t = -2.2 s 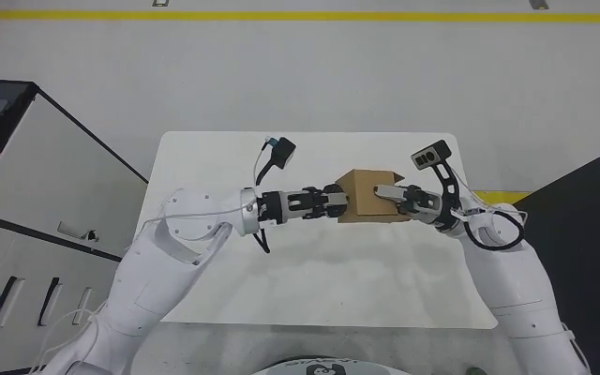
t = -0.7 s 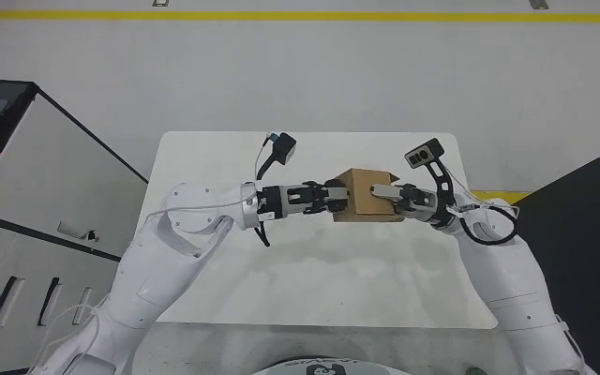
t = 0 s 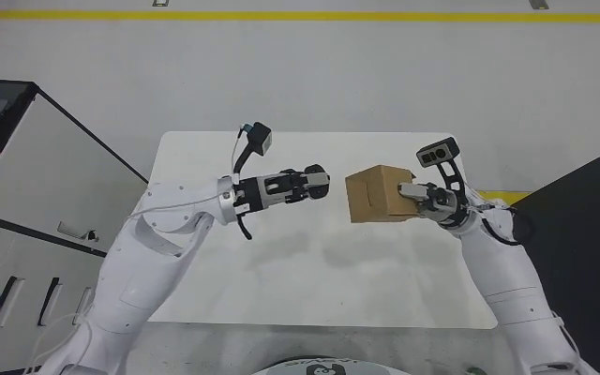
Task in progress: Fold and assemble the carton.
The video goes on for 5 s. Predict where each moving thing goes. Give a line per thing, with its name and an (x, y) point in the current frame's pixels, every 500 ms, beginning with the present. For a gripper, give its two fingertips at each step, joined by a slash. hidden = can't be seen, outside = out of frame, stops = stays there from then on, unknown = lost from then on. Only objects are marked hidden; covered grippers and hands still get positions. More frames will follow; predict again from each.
brown cardboard carton: (382, 194) (384, 201) (386, 205) (388, 208) (389, 210) (389, 210) (389, 210) (388, 200) (385, 183) (369, 173) (345, 176)
robot's left gripper: (331, 178)/(331, 178) (318, 176)/(318, 176) (296, 171)/(296, 171) (276, 166)/(276, 166) (261, 169)/(256, 152) (219, 168)/(204, 140) stops
robot's right gripper: (392, 192)/(392, 192) (395, 195)/(394, 196) (400, 201)/(399, 202) (402, 205)/(401, 206) (403, 207)/(402, 207) (403, 207)/(402, 207) (403, 207)/(402, 207) (392, 199)/(392, 199) (362, 187)/(362, 186) (349, 188)/(350, 188) (329, 202)/(329, 201)

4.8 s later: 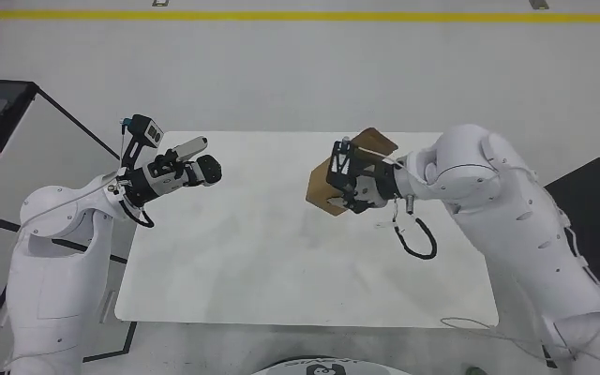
brown cardboard carton: (348, 173) (340, 181) (323, 188) (322, 196) (317, 201) (315, 205) stops
robot's right gripper: (332, 198)/(332, 197) (328, 206)/(328, 205) (317, 207)/(317, 207) (318, 214)/(318, 213) (313, 218)/(313, 217) (315, 222)/(315, 221) (316, 226)/(316, 221) (313, 227)/(313, 204) (316, 224)/(328, 178) (313, 223)/(331, 174) (319, 214)/(338, 184)

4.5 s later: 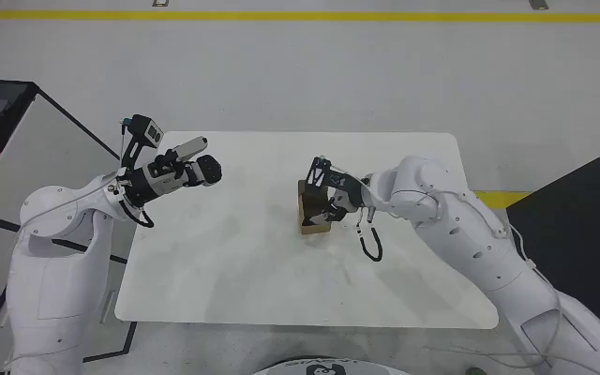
robot's left gripper: (219, 168)/(204, 140) (219, 168)/(204, 140) (232, 181)/(229, 155) (252, 177)/(252, 175) (276, 193)/(277, 192) (297, 206)/(298, 206) (297, 205)/(298, 205) (299, 209)/(299, 208) (301, 209)/(301, 209) (305, 206)/(305, 206) (308, 207)/(309, 207)
robot's right gripper: (313, 223)/(331, 174) (319, 214)/(338, 184) (338, 202)/(350, 192) (340, 199)/(341, 199) (342, 204)/(342, 204) (341, 204)/(341, 204) (341, 204)/(341, 204) (339, 206)/(339, 206) (335, 207)/(336, 207) (330, 202)/(331, 202) (323, 203)/(323, 203)

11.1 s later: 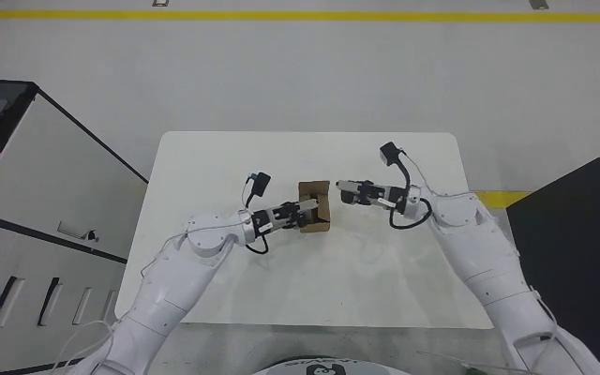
robot's left gripper: (304, 217)/(317, 202) (301, 229)/(317, 210) (303, 232)/(317, 211) (297, 216)/(308, 194) (300, 209)/(310, 187) (293, 215)/(303, 196) (303, 213)/(304, 213) (302, 218)/(302, 218) (306, 222)/(307, 222) stops
robot's right gripper: (337, 186)/(344, 194) (348, 169)/(352, 185) (330, 159)/(334, 174) (331, 163)/(330, 183) (339, 167)/(336, 189) (347, 165)/(346, 184) (347, 165)/(346, 184) (347, 165)/(346, 184) (347, 165)/(346, 184) (347, 165)/(346, 184) (345, 172)/(360, 181)

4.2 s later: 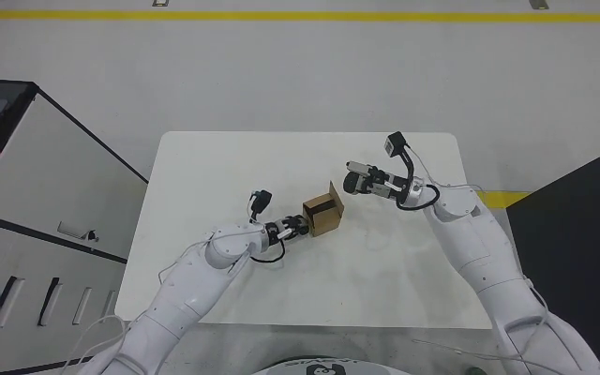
robot's right gripper: (347, 165)/(346, 184) (347, 165)/(346, 184) (343, 184)/(364, 187) (343, 193)/(371, 186) (349, 182)/(372, 184) (339, 187)/(353, 186) (331, 193)/(343, 190) (329, 202)/(341, 197) (324, 195)/(334, 189) (328, 187)/(339, 182) (328, 195)/(338, 189)

